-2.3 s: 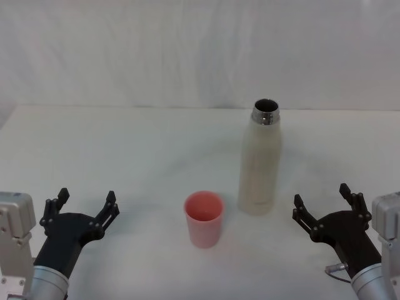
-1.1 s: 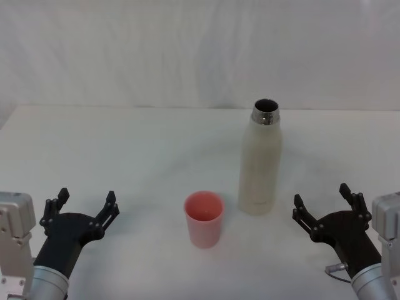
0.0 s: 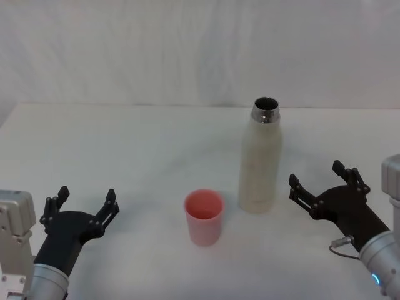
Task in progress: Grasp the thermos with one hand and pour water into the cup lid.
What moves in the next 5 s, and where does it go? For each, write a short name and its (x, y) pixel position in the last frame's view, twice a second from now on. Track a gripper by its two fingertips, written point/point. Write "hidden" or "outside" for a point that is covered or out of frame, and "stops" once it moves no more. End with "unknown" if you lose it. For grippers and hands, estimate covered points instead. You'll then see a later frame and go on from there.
robot's right gripper: (293, 179)/(335, 168) (275, 179)/(314, 165) (262, 174)/(301, 160) (257, 170)/(296, 157) (253, 167)/(291, 154) (253, 165)/(291, 152) (246, 160)/(283, 149) (242, 158)/(279, 148) (238, 156)/(275, 146) stops

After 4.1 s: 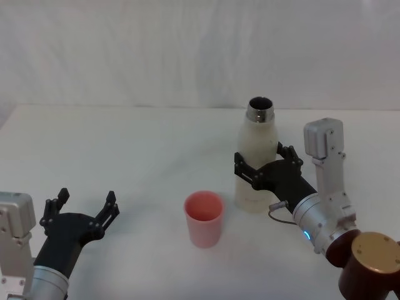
cream thermos with steel neck: (257, 157) (259, 156) (261, 155) (268, 154) (283, 152) (282, 156) (280, 159) (280, 164) (280, 170) (279, 176) (279, 179)
robot's right gripper: (238, 156)/(275, 146) (238, 156)/(274, 147) (239, 156)/(274, 147) (250, 148)/(287, 136) (264, 153)/(302, 131) (260, 173)/(292, 142) (260, 180)/(284, 146) (260, 184)/(280, 149) (261, 188)/(279, 153) (262, 194)/(278, 158) (263, 197)/(276, 161)

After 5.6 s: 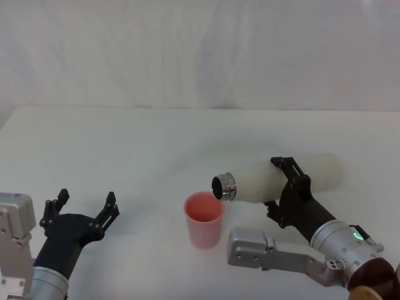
cream thermos with steel neck: (279, 179) (278, 177) (278, 176) (279, 173) (278, 171) (276, 169) (276, 169) (276, 170) (275, 171) (275, 171) (280, 166)
robot's right gripper: (264, 198)/(275, 162) (263, 196)/(272, 160) (263, 195)/(270, 160) (264, 195)/(270, 159) (263, 192)/(268, 157) (262, 191)/(267, 156) (262, 191)/(266, 157) (262, 191)/(267, 157) (262, 192)/(266, 157) (261, 192)/(265, 157) (264, 187)/(272, 152)

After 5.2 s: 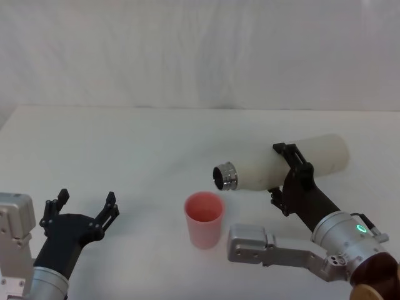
cream thermos with steel neck: (283, 163) (303, 151) (308, 140) (295, 142) (282, 147) (273, 151) (266, 152) (268, 158) (271, 161) stops
robot's right gripper: (268, 183)/(278, 148) (285, 167)/(309, 133) (287, 147)/(324, 120) (271, 145)/(309, 126) (263, 152)/(299, 136) (253, 152)/(289, 139) (248, 154)/(284, 141) (250, 159)/(285, 147) (254, 162)/(289, 151) stops

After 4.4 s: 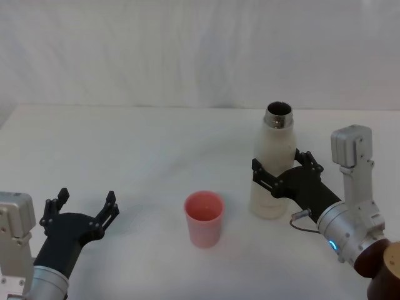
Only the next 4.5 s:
robot's right gripper: (256, 162)/(291, 152) (254, 162)/(289, 152) (253, 163)/(287, 153) (252, 164)/(288, 153) (252, 164)/(288, 153) (255, 165)/(292, 154) (260, 166)/(296, 155) (270, 173)/(308, 162) (270, 199)/(309, 187) (240, 219)/(276, 203)

